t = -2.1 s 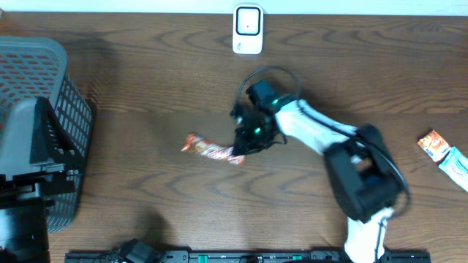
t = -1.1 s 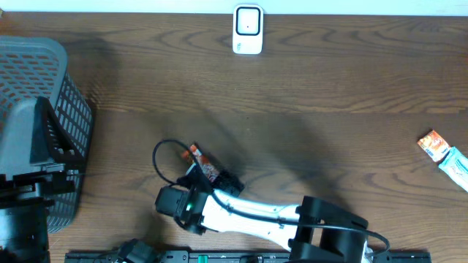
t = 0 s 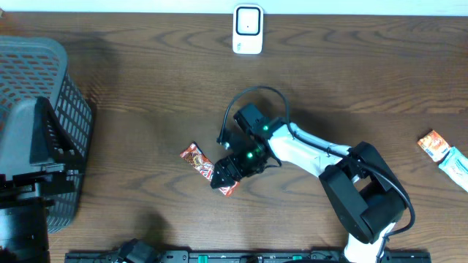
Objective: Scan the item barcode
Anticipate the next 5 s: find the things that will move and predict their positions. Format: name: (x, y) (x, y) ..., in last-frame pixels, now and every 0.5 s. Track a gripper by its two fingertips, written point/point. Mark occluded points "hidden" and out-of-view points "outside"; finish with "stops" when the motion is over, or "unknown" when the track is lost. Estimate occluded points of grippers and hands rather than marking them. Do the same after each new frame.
red-orange candy bar: (210, 169) (208, 165) (209, 155) (215, 156) (242, 155) (269, 154) (269, 154) (269, 154) (265, 155) (273, 144) (259, 155)
robot's right gripper: (213, 186)/(234, 177) (231, 192)/(231, 192) (218, 178)/(234, 170) (225, 170)/(225, 170) (253, 153)/(253, 153) (270, 140)/(283, 133) (271, 158)/(301, 153) (271, 174)/(294, 173) (280, 176)/(285, 177) (288, 166)/(288, 166) (273, 176)/(273, 176)

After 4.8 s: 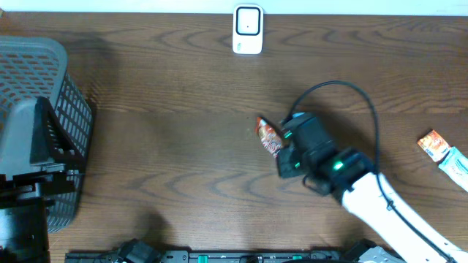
red-orange candy bar: (275, 143) (236, 174) (231, 176) (221, 188) (211, 201) (204, 215) (202, 229) (202, 229) (202, 229) (207, 212) (213, 195)
robot's right gripper: (284, 156)/(284, 156) (249, 201)/(249, 200) (227, 203)/(227, 203) (228, 183)/(228, 182) (230, 167)/(230, 167) (219, 200)/(219, 200) (208, 197)/(208, 197) (205, 224)/(205, 224) (216, 230)/(217, 230) (217, 223)/(217, 223) (224, 189)/(224, 189)

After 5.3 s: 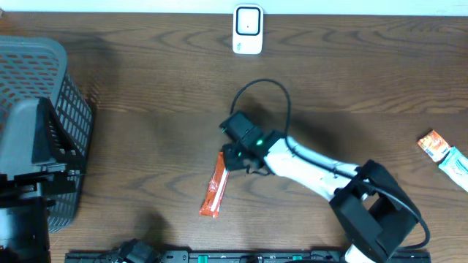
red-orange candy bar: (216, 185) (216, 185) (222, 174) (252, 145) (265, 136) (273, 136) (273, 136) (272, 136) (270, 137) (268, 137) (275, 138)
robot's right gripper: (232, 158)/(232, 158) (217, 183)/(218, 182) (221, 173)/(221, 173) (238, 130)/(249, 128) (236, 145)/(236, 145) (271, 167)/(274, 166) (252, 135)/(286, 129) (261, 150)/(292, 145) (264, 149)/(293, 143) (261, 145)/(283, 143) (270, 152)/(270, 152)

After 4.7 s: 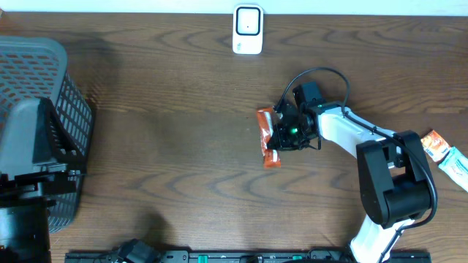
red-orange candy bar: (268, 137) (281, 139) (291, 144) (292, 164) (292, 168) (292, 168) (292, 167) (273, 152) (254, 137) (251, 108) (259, 71)
robot's right gripper: (271, 147)/(272, 147) (282, 152)/(282, 152) (290, 134)/(290, 134) (280, 153)/(312, 143) (286, 185)/(319, 184) (290, 184)/(312, 185) (295, 178)/(297, 178) (283, 156)/(283, 156) (257, 144)/(257, 144) (261, 139)/(261, 139) (265, 95)/(265, 95)

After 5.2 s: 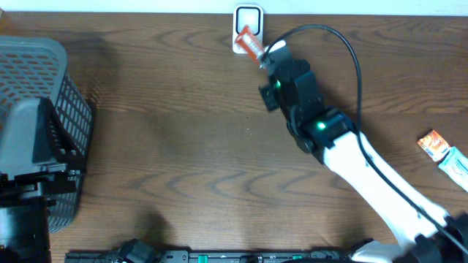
red-orange candy bar: (262, 56) (278, 61) (294, 66) (304, 69) (305, 70) (291, 58) (262, 33) (273, 8) (267, 20) (260, 36) (253, 40)
robot's left gripper: outside/(46, 102) outside/(47, 103) outside/(48, 103) outside/(49, 103) outside/(49, 103) outside/(49, 103) outside/(56, 106) (38, 148)/(97, 150) (44, 188)/(95, 197) stops
robot's right gripper: (273, 69)/(273, 69) (293, 14)/(293, 14) (277, 69)/(306, 56) (287, 74)/(317, 82) (305, 72)/(305, 72) (314, 48)/(314, 48) (263, 32)/(263, 32) outside (272, 15)/(272, 15) (261, 37)/(261, 37) (254, 43)/(254, 43)

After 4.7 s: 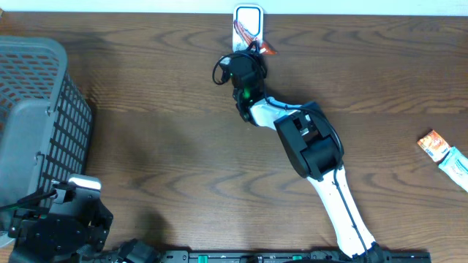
red-orange candy bar: (254, 39) (252, 40) (251, 39) (251, 37) (250, 36) (256, 18) (269, 11) (270, 6) (263, 26) (257, 39) (267, 42)
robot's right gripper: (256, 41)/(256, 41) (254, 43)/(254, 43) (256, 31)/(256, 31) (261, 36)/(261, 36) (253, 35)/(253, 35) (260, 15)/(260, 15) (272, 14)/(272, 14) outside (266, 31)/(266, 31) (257, 45)/(257, 45) (263, 50)/(263, 50)

